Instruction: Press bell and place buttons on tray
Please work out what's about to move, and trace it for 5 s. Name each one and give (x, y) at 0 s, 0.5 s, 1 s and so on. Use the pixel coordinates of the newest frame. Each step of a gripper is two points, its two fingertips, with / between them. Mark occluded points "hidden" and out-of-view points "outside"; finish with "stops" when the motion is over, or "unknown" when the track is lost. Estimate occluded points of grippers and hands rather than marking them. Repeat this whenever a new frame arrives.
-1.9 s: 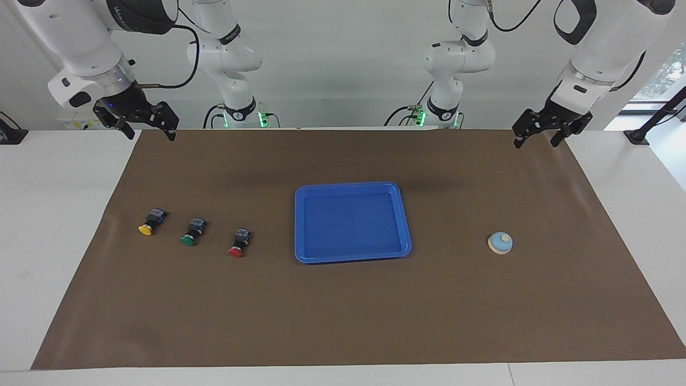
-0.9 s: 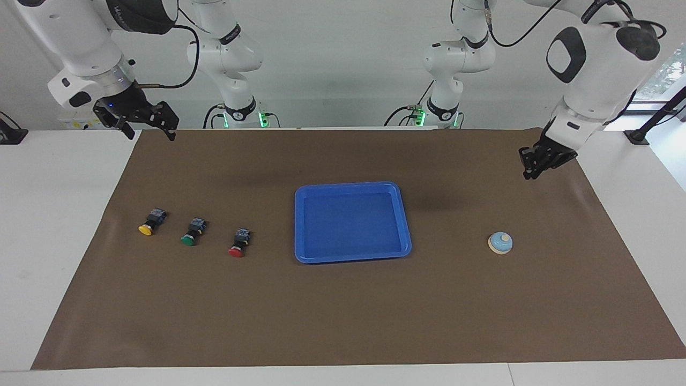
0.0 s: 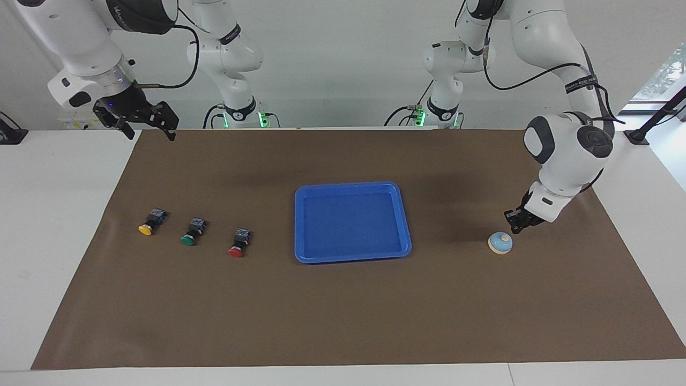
robot's left gripper: (517, 230)/(517, 230) (515, 231)/(516, 231) (516, 233)/(516, 233) (514, 234)/(514, 234) (509, 237)/(509, 237) (509, 228)/(509, 228) (518, 170)/(540, 168) (522, 137)/(556, 134) (520, 147)/(554, 144) (512, 147)/(546, 145) (513, 145)/(548, 144)
robot's right gripper: (133, 136)/(171, 138) (133, 136)/(171, 138) (133, 136)/(171, 138) (133, 136)/(171, 138) (133, 136)/(171, 138) (133, 136)/(171, 138) (133, 136)/(171, 138) (136, 135)/(174, 136) (136, 135)/(174, 136) (144, 139)/(181, 139) (183, 163)/(218, 165)

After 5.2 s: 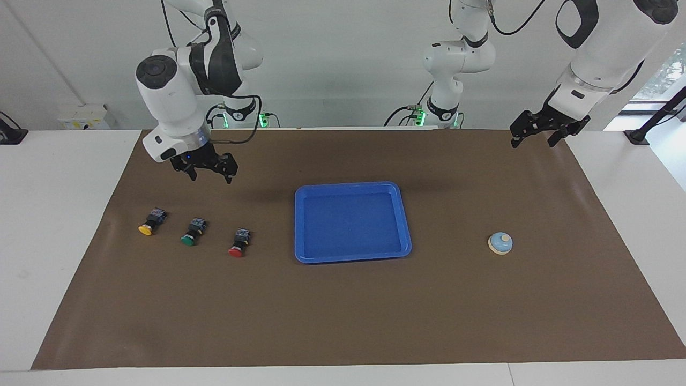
red push button: (240, 242) (240, 242) (240, 242) (240, 242) (240, 242) (240, 242) (239, 243) (265, 230) (312, 215) (318, 219) (320, 219)
robot's right gripper: (195, 178)/(228, 181) (215, 213)/(245, 216) (221, 227)/(250, 230) (227, 234)/(255, 237) (227, 236)/(253, 238) (227, 238)/(253, 240) (234, 241)/(247, 242) (256, 227)/(269, 229) (308, 213)/(321, 214) (313, 218)/(326, 220) (315, 216)/(328, 218)

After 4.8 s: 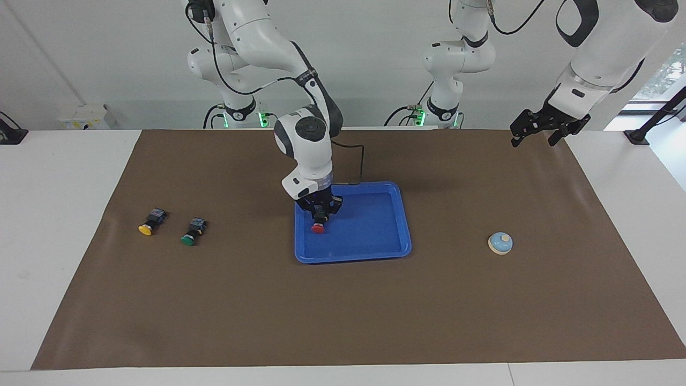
green push button: (193, 232) (193, 232) (193, 232) (193, 232) (193, 232) (193, 232) (193, 232) (196, 231) (214, 227) (269, 215) (330, 207)
robot's right gripper: (315, 218)/(327, 219) (309, 214)/(333, 217) (274, 202)/(303, 207) (207, 204)/(237, 210) (182, 215)/(210, 220) (179, 223)/(206, 228) (186, 228)/(204, 231) (192, 229)/(204, 231) (208, 225)/(221, 226) (261, 216)/(274, 218) (326, 203)/(339, 205)

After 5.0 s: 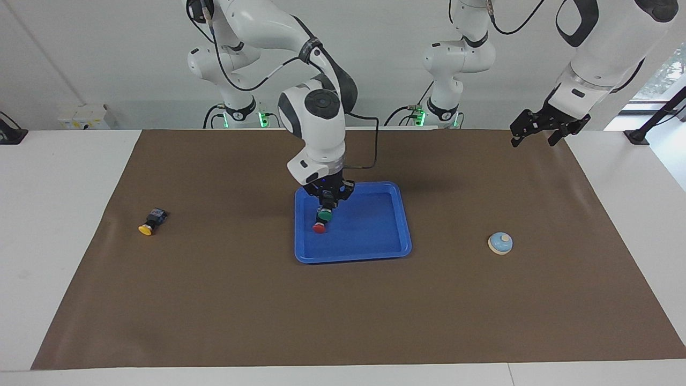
green push button: (328, 207) (354, 213) stops
robot's right gripper: (322, 203)/(335, 205) (350, 211)/(363, 212) (348, 215)/(360, 216) (343, 213)/(363, 216) (316, 206)/(345, 213) (230, 196)/(262, 203) (163, 205)/(194, 213) (137, 205)/(164, 215) (136, 211)/(161, 221) (141, 217)/(163, 228) (143, 219)/(162, 229)

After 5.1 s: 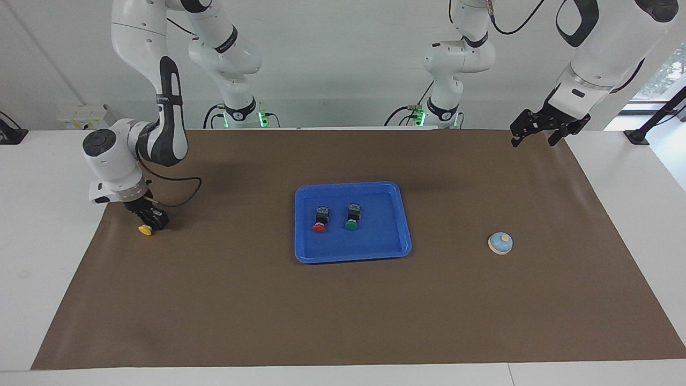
yellow push button: (152, 222) (162, 226) (203, 224) (296, 208) (362, 206) (379, 210) stops
robot's right gripper: (146, 221)/(161, 228) (157, 225)/(167, 230) (197, 223)/(209, 228) (289, 211)/(302, 214) (357, 206)/(370, 208) (375, 210)/(388, 212) (374, 216)/(386, 219) (357, 203)/(385, 211) (307, 193)/(338, 205) (241, 185)/(276, 193) (195, 175)/(233, 178)

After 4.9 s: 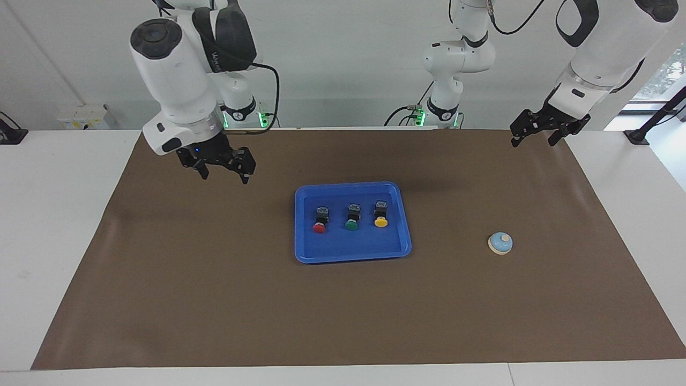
robot's left gripper: (517, 143)/(551, 141) (517, 143)/(551, 141) (517, 143)/(551, 141) (517, 143)/(551, 141) (518, 143)/(552, 141) (523, 160)/(539, 159) (525, 201)/(526, 201) (523, 231)/(523, 231) (516, 234)/(516, 234) (512, 235)/(512, 235) (507, 237)/(507, 237)
robot's right gripper: (208, 177)/(245, 181) (162, 163)/(202, 162) (147, 137)/(187, 135) (145, 139)/(184, 137) stops

